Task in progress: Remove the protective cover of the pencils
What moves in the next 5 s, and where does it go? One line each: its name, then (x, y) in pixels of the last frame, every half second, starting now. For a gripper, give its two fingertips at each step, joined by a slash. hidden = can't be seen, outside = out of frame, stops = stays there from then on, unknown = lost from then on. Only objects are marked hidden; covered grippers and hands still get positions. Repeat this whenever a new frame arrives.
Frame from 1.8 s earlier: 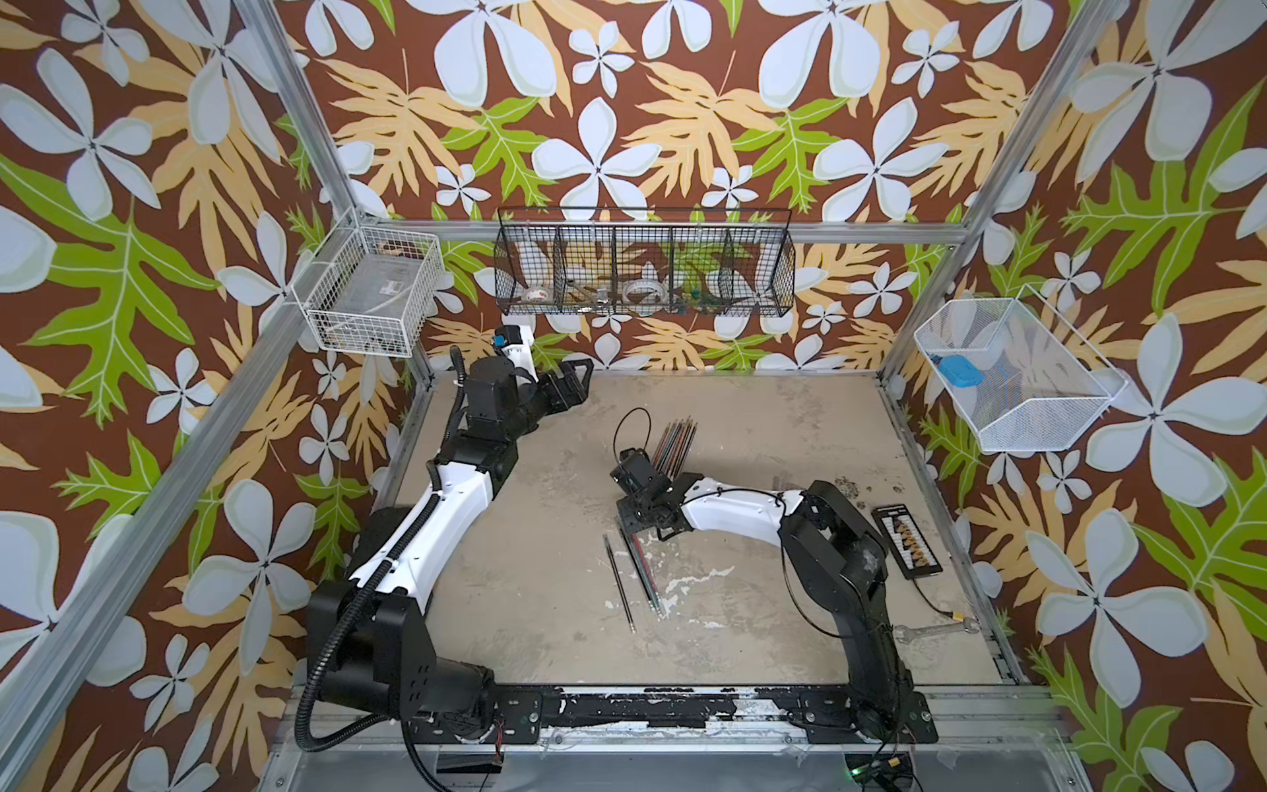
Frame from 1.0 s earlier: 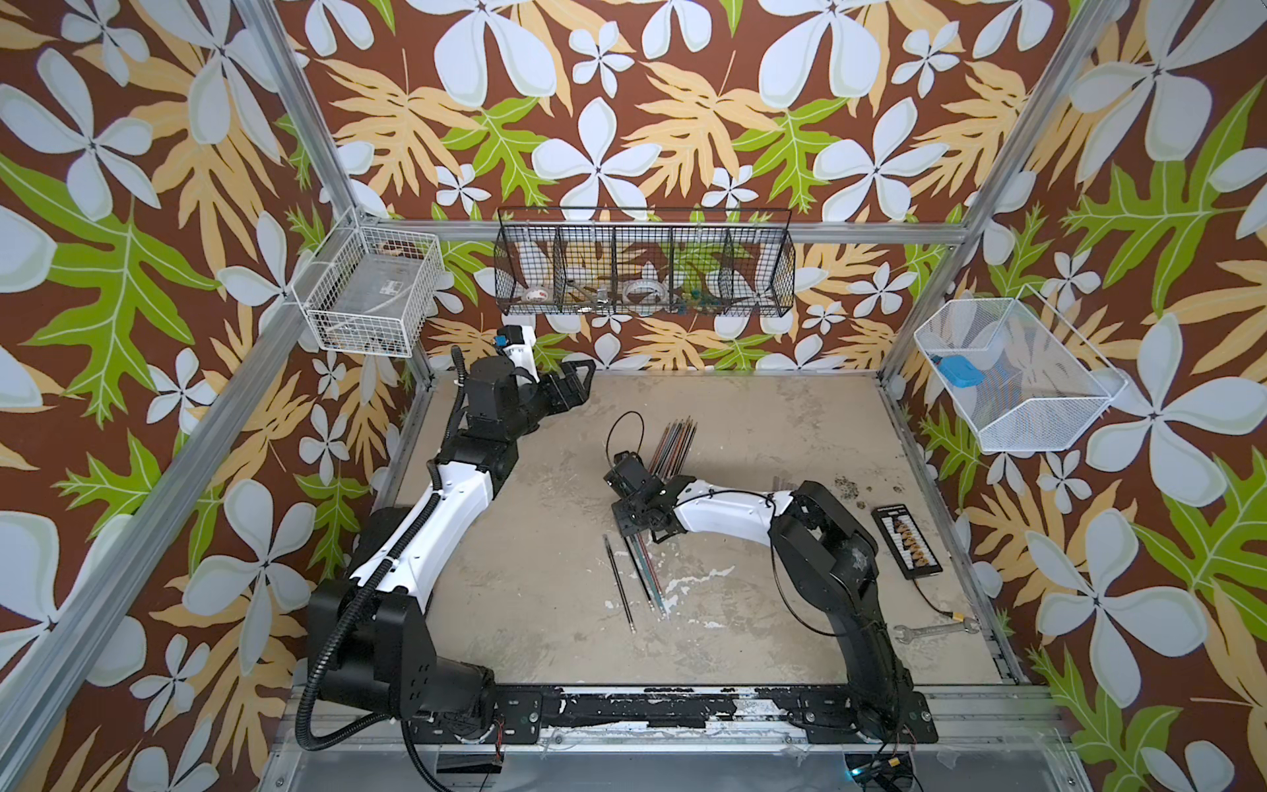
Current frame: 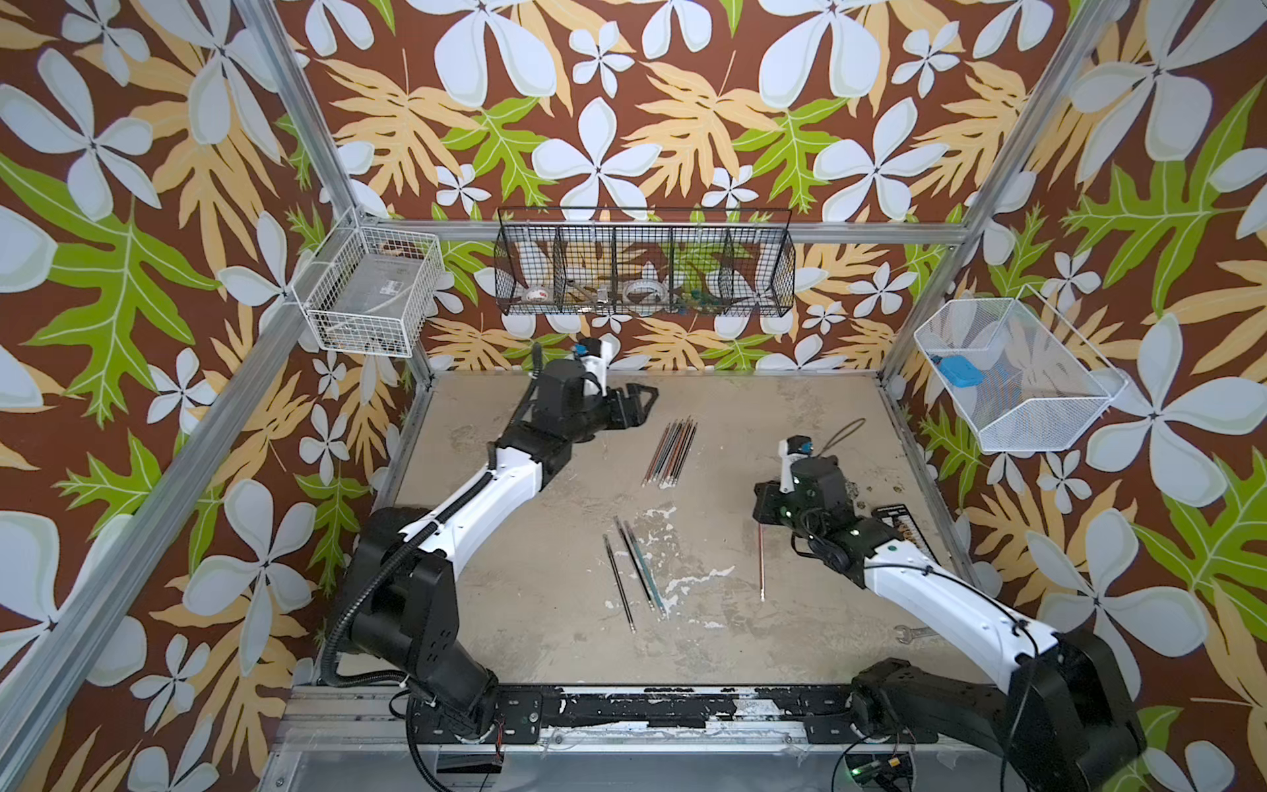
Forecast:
red pencil: (760, 560) (780, 557) (779, 540) (785, 521) (793, 510) (793, 500) (787, 491) (782, 483) (761, 476) stops
translucent red pencil cap: (762, 594) (777, 594) (770, 580) (765, 559) (764, 544) hidden hidden hidden (776, 447) stops
robot's left gripper: (626, 395)/(657, 393) (647, 435)/(690, 440) (668, 443)/(711, 453) (708, 449)/(746, 468) (731, 470)/(762, 489) (753, 493)/(777, 511) (761, 502)/(779, 516) (771, 511)/(773, 513) (752, 497)/(754, 499) stops
robot's right gripper: (756, 489)/(758, 489) (786, 491)/(788, 491) (795, 474)/(796, 474) (834, 457)/(835, 458) (840, 460)/(841, 461) (830, 451)/(831, 451) (825, 447)/(826, 447) (820, 443)/(821, 443) (794, 420)/(823, 432) (786, 473)/(804, 480) (792, 445)/(802, 450)

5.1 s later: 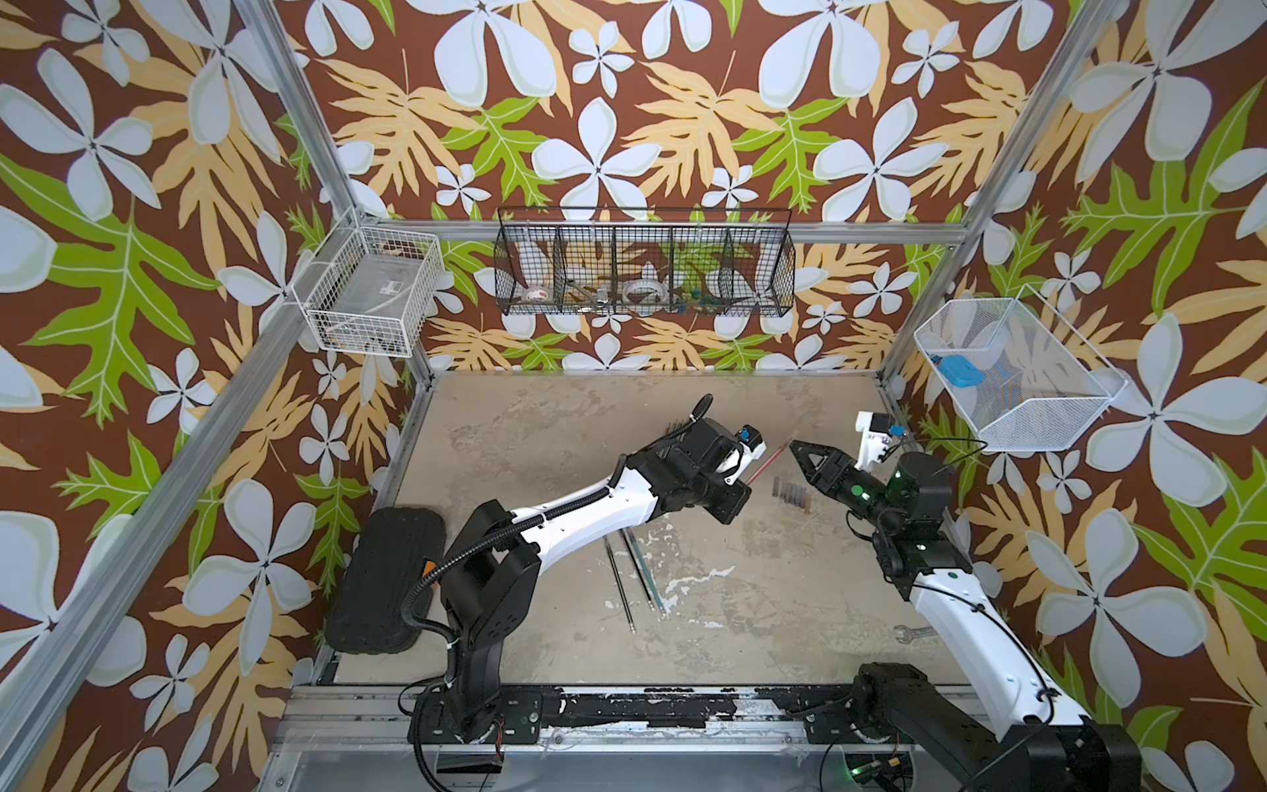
translucent red pencil cap: (784, 447) (784, 447) (787, 445) (789, 444) (790, 445) (793, 446) (800, 448) (799, 455) (810, 449) (833, 440) (839, 464)
robot's right gripper: (792, 444)/(801, 449) (788, 444)/(795, 449) (793, 446)/(802, 454) (802, 434)/(815, 444) (787, 433)/(793, 438) (787, 433)/(790, 436) (803, 432)/(805, 435) (798, 447)/(799, 448) (814, 445)/(814, 446) (838, 429)/(839, 430) (836, 467)/(838, 469)

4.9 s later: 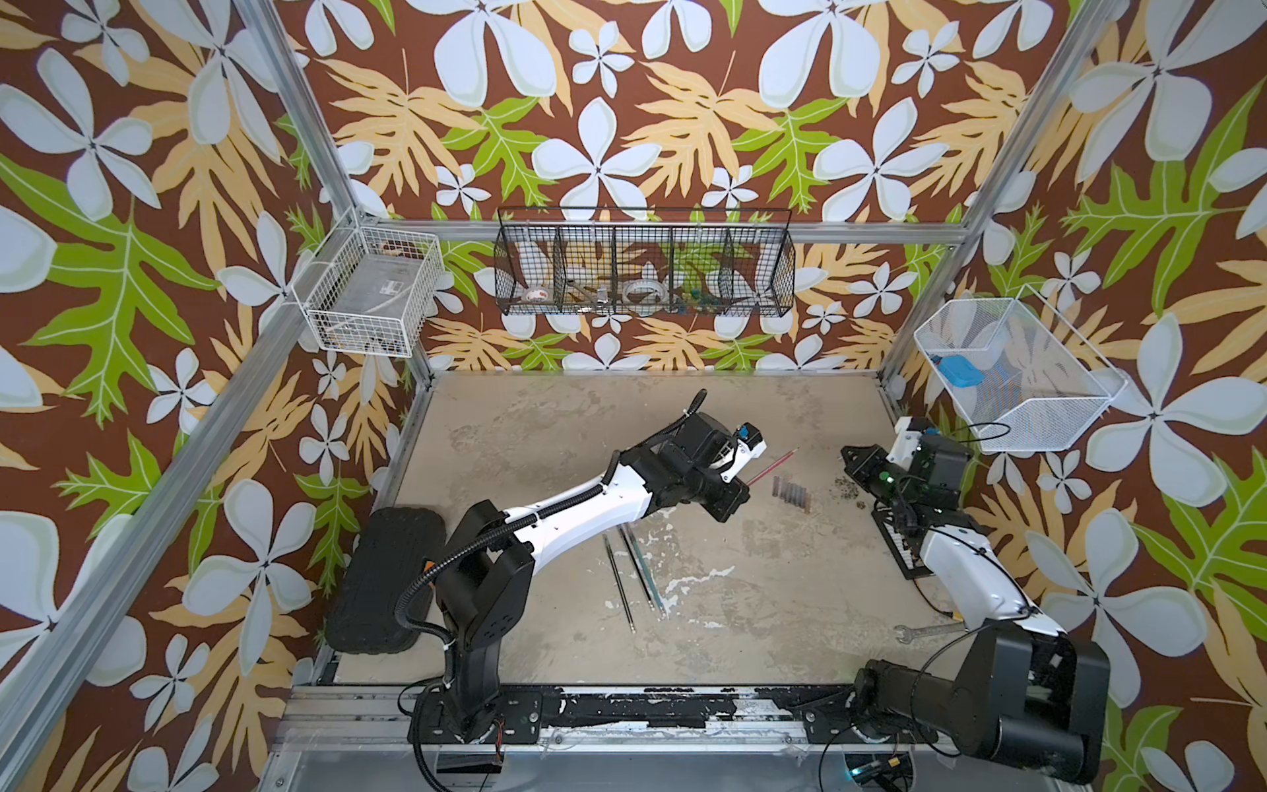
red pencil: (760, 477) (756, 475) (756, 475) (756, 476) (756, 477) (741, 473) (704, 463) (666, 453) (651, 455) stops
translucent red pencil cap: (843, 453) (826, 495) (818, 507) stops
robot's left gripper: (745, 496)/(747, 498) (743, 494)/(746, 496) (744, 495)/(746, 497) (744, 496)/(746, 498) (744, 496)/(746, 498) (739, 493)/(741, 495) (654, 448)/(657, 448) (645, 456)/(649, 456) (643, 457)/(651, 457) (649, 448)/(656, 448) (635, 406)/(643, 406)
robot's right gripper: (843, 449)/(845, 451) (831, 493)/(834, 494) (822, 506)/(824, 507) (816, 505)/(819, 507) (811, 503)/(818, 507) (811, 501)/(818, 505) (826, 483)/(832, 486) (834, 479)/(839, 482) (830, 481)/(836, 484) (823, 482)/(828, 485) (679, 516)/(684, 514)

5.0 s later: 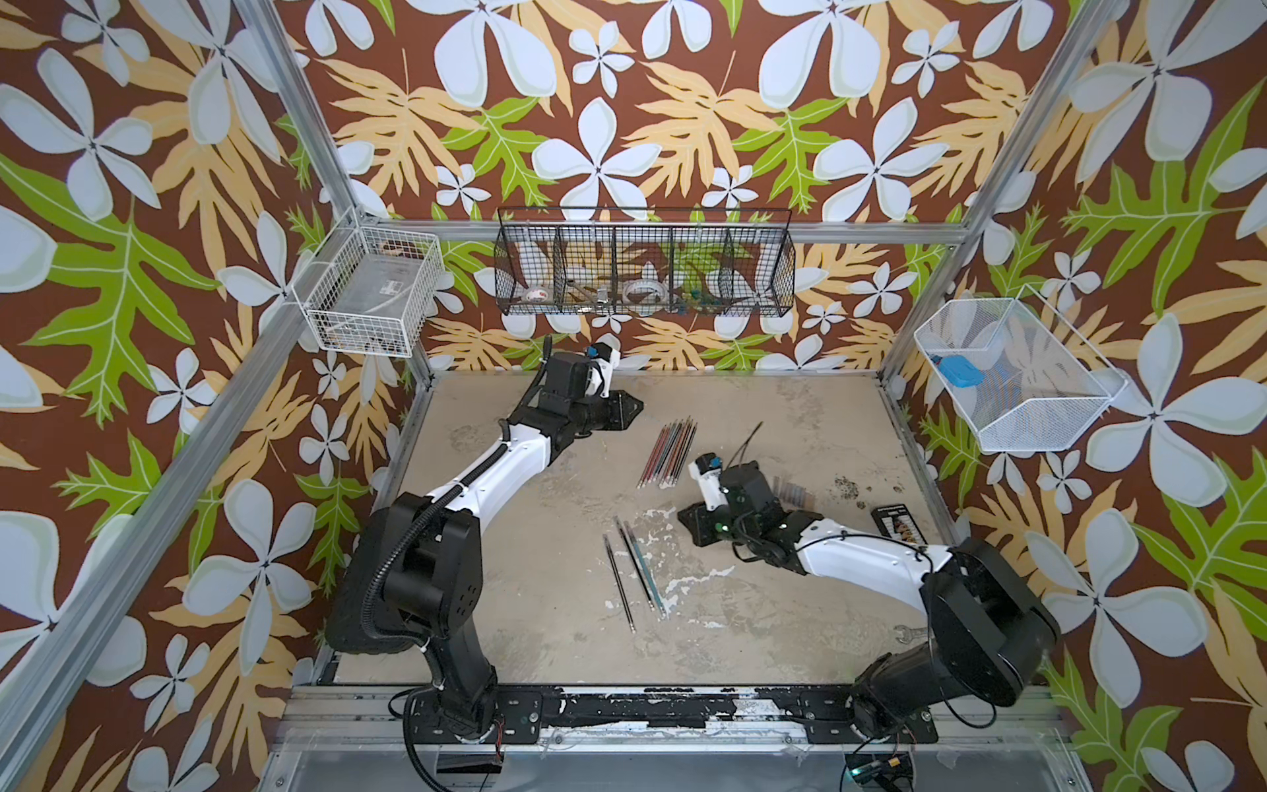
teal pencil: (643, 566) (644, 567) (651, 572) (679, 572) (758, 570) (799, 549) (803, 543) (798, 541) (796, 537) stops
clear pencil cap: (661, 606) (662, 606) (669, 608) (697, 608) (766, 610) (798, 585) (809, 554) (815, 522) (820, 503) stops
robot's left gripper: (635, 406)/(643, 406) (624, 401)/(632, 400) (626, 401)/(633, 400) (627, 402)/(634, 401) (650, 416)/(659, 416) (740, 492)/(752, 497) (772, 530)/(784, 538) (776, 537)/(788, 545) (780, 543)/(792, 552) stops
robot's right gripper: (680, 516)/(685, 514) (624, 523)/(630, 521) (629, 533)/(635, 530) (654, 530)/(658, 529) (745, 521)/(748, 521) (809, 485)/(812, 485) (816, 490)/(817, 491) (827, 492)/(828, 493) (830, 491)/(830, 493) (839, 482)/(840, 483) (821, 483)/(822, 484)

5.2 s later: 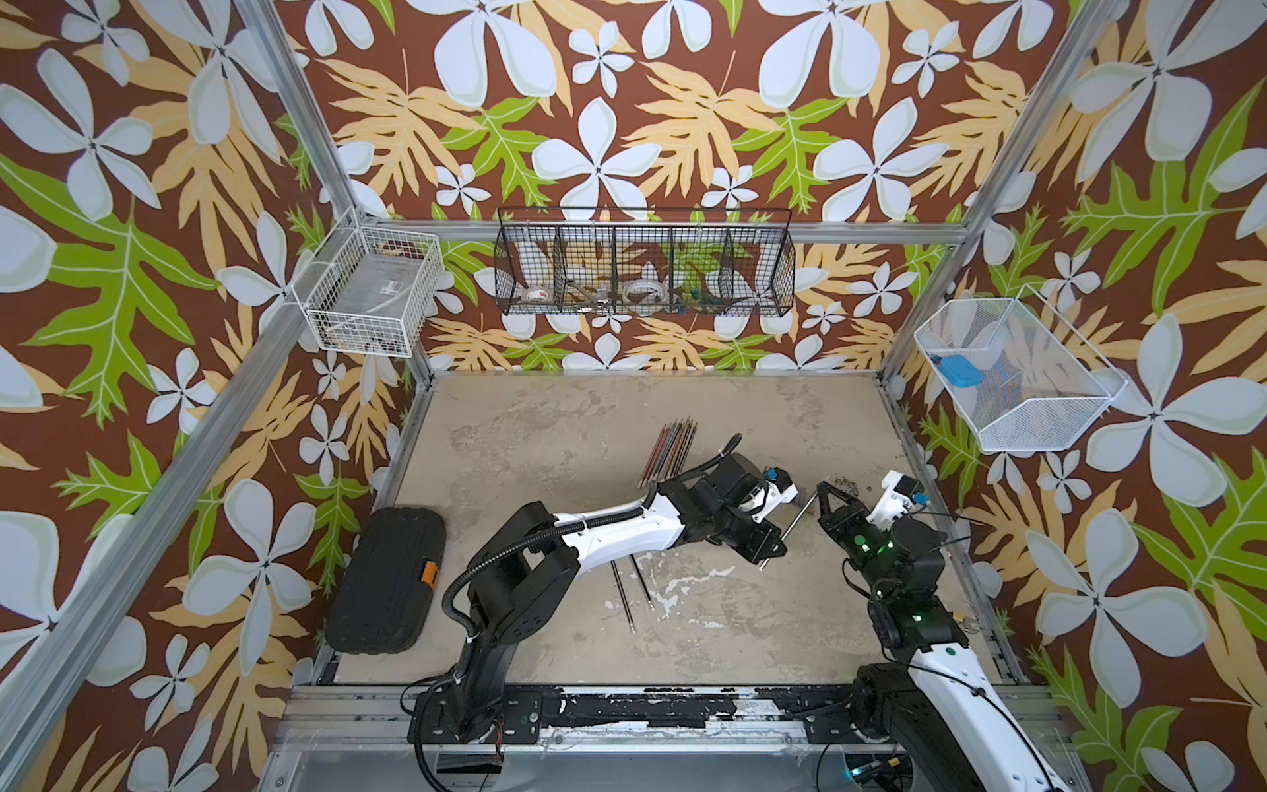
clear pencil cap: (814, 497) (812, 496) (810, 493) (808, 497) (808, 496) (807, 494) (807, 489) (824, 474) (844, 474) (836, 497) (824, 506)
robot's right gripper: (820, 485)/(821, 486) (823, 486)/(824, 488) (819, 466)/(835, 476) (816, 484)/(825, 489) (812, 488)/(817, 493) (813, 484)/(814, 486) (814, 479)/(814, 480) (816, 468)/(816, 469) (855, 458)/(856, 459) (832, 500)/(833, 501) (824, 508)/(828, 512)

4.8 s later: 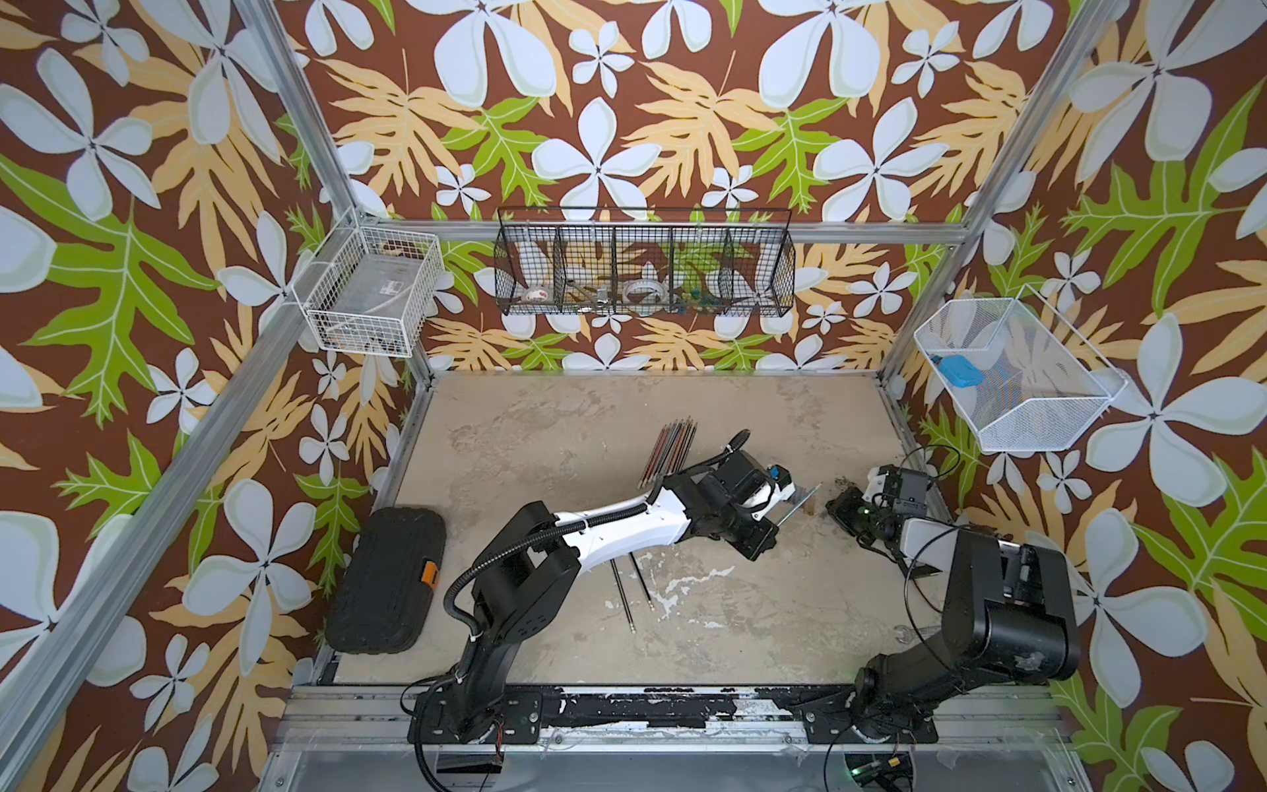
teal pencil: (780, 523) (778, 523) (780, 523) (731, 472) (661, 434) (646, 449) stops
robot's left gripper: (771, 542)/(774, 544) (770, 544)/(773, 545) (770, 545)/(772, 547) (732, 499)/(735, 500) (656, 447)/(658, 447) (640, 455)/(643, 455) (638, 457)/(648, 457) (644, 410)/(655, 410) (630, 388)/(642, 388) stops
robot's right gripper: (828, 505)/(831, 508) (822, 505)/(827, 510) (814, 501)/(819, 506) (822, 494)/(828, 499) (838, 490)/(844, 495) (835, 494)/(840, 498) (832, 494)/(838, 498) (733, 472)/(739, 471) (619, 512)/(631, 506) (610, 528)/(622, 522) (626, 526)/(627, 525)

